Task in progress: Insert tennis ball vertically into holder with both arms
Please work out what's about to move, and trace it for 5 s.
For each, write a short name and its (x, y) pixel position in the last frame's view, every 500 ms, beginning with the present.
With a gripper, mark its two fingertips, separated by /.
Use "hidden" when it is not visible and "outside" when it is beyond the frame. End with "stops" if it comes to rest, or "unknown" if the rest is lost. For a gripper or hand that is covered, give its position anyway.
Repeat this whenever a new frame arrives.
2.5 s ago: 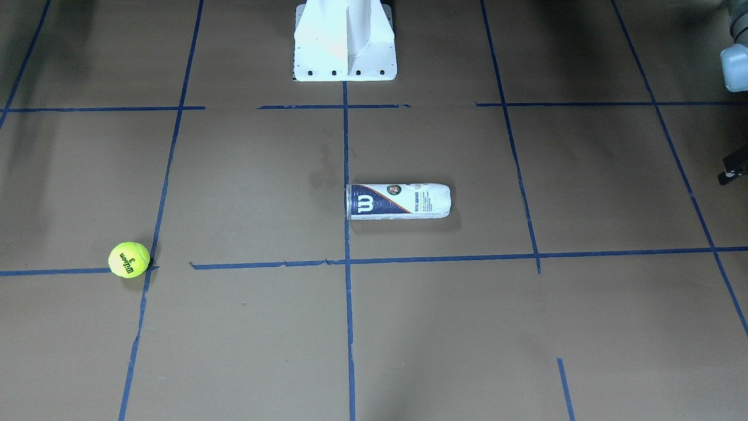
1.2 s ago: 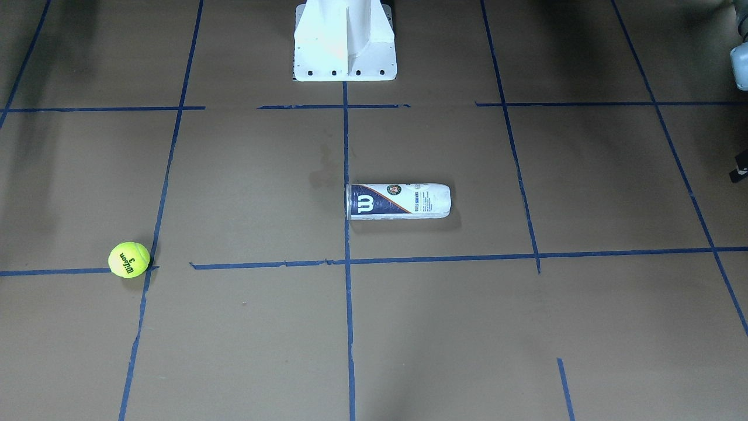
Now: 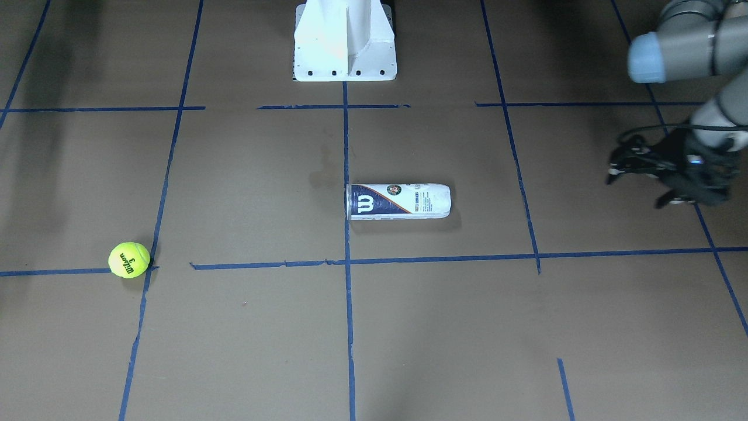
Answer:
Wilson tennis ball can: (399, 201) (399, 201) (399, 201) (399, 201) (399, 201) (399, 201) (399, 201) (399, 201) (399, 207) (400, 212) (401, 217)
robot's left gripper: (650, 205)/(605, 182) (521, 197)/(488, 165) (453, 187)/(435, 151) (414, 187)/(407, 150) (387, 204)/(385, 166) (373, 214)/(371, 176) (361, 214)/(361, 178) (358, 218)/(357, 182) (358, 220)/(358, 185) (358, 227)/(358, 192) (366, 227)/(366, 194)

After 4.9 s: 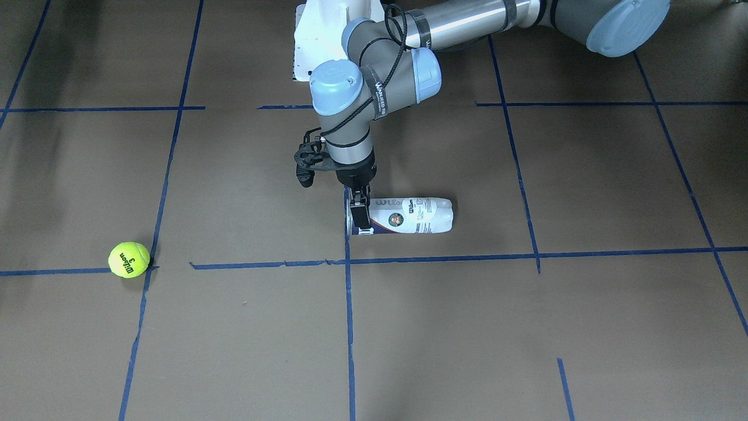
Wilson tennis ball can: (401, 216) (401, 218) (398, 218) (396, 218) (379, 200) (355, 174) (331, 148) (323, 138) (323, 138) (325, 144) (328, 151)
robot's left gripper: (366, 228)/(365, 195) (361, 227)/(361, 195) (362, 236)/(363, 204) (360, 233)/(361, 213) (339, 220)/(341, 200) (321, 190)/(321, 165) (299, 151)/(299, 126) (305, 140)/(307, 115) (307, 140)/(309, 115) (312, 147)/(313, 123) (321, 153)/(322, 130)

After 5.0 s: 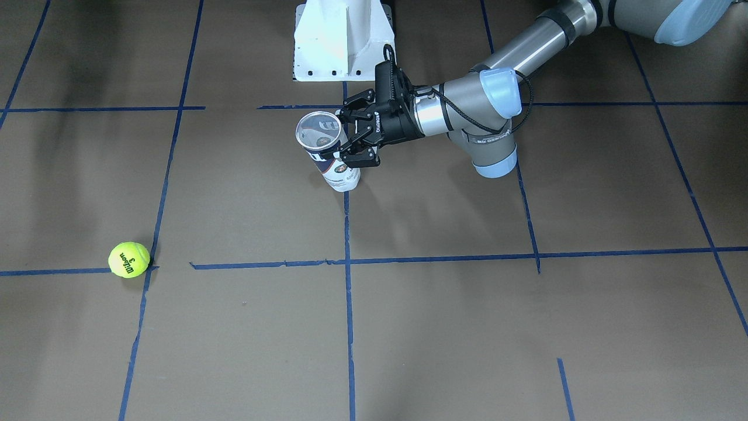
robot's left gripper: (321, 153)/(321, 129) (321, 155)/(322, 129) (324, 161)/(324, 132) (331, 166)/(330, 129) (343, 169)/(341, 130) (343, 168)/(341, 129) stops
robot's right gripper: outside outside outside outside outside (1, 182)/outside (54, 238)/(8, 238) (103, 254)/(58, 251) (137, 266)/(92, 260) (160, 266)/(117, 260) (142, 273)/(111, 268)

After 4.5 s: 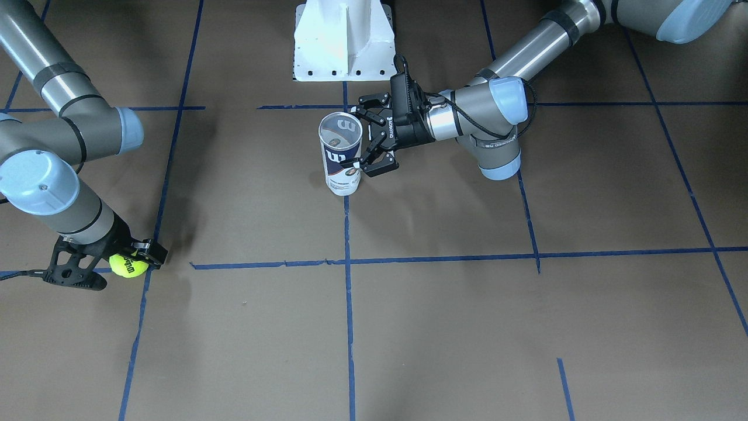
yellow tennis ball: (129, 260) (116, 267) (169, 201) (227, 162) (288, 136) (332, 121) (339, 129) (341, 139) (339, 150) stops
robot's right gripper: (160, 266)/(117, 260) (142, 273)/(110, 268) (173, 219)/(140, 213) (269, 162)/(238, 157) (318, 142)/(287, 138) (359, 129)/(326, 126) (365, 129)/(329, 125) (368, 128)/(323, 123) (338, 142)/(294, 135) (196, 177)/(150, 168) (42, 227)/outside

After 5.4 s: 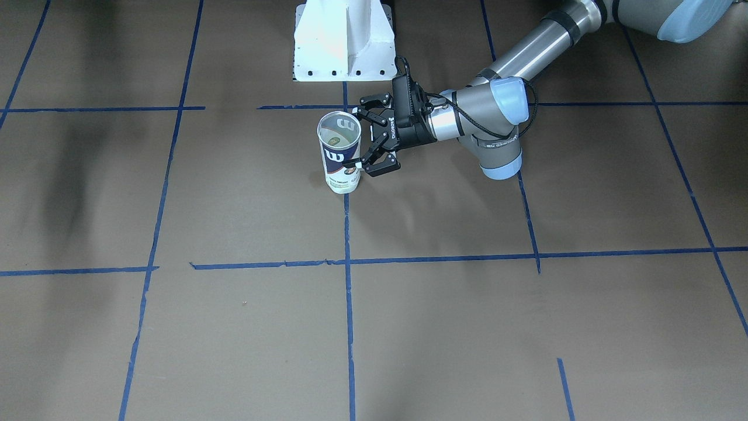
robot's right gripper: outside outside outside outside outside outside outside outside outside (135, 224)/(102, 213) (290, 139)/(259, 131)

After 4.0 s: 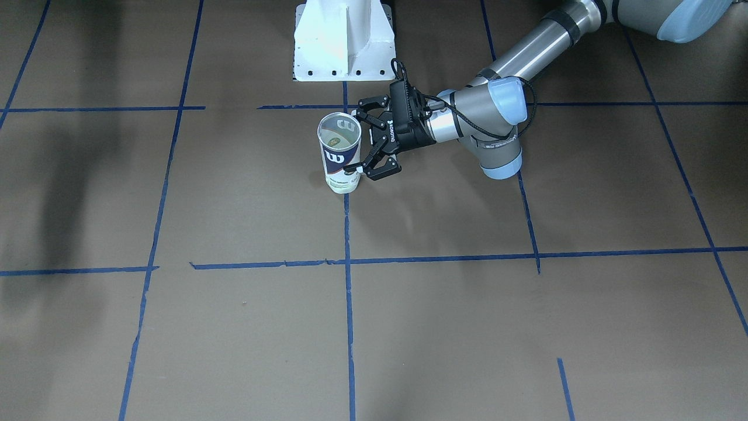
yellow tennis ball: hidden hidden hidden (318, 112) (330, 123) (338, 136) (340, 154) stops
robot's left gripper: (344, 169)/(339, 127) (344, 169)/(340, 127) (344, 170)/(339, 128) (344, 170)/(339, 128) (344, 170)/(339, 128) (344, 170)/(340, 128) (346, 171)/(341, 129) (383, 188)/(375, 146) (431, 228)/(413, 186) (508, 282)/(474, 244) (618, 315)/(571, 287)
robot's right gripper: outside (142, 220)/(109, 210) (293, 138)/(262, 130) (338, 117)/(306, 110) (352, 126)/(320, 119) (359, 135)/(325, 128) (363, 135)/(317, 125) (312, 146)/(269, 133) (215, 180)/(177, 158) (92, 214)/(50, 195) outside

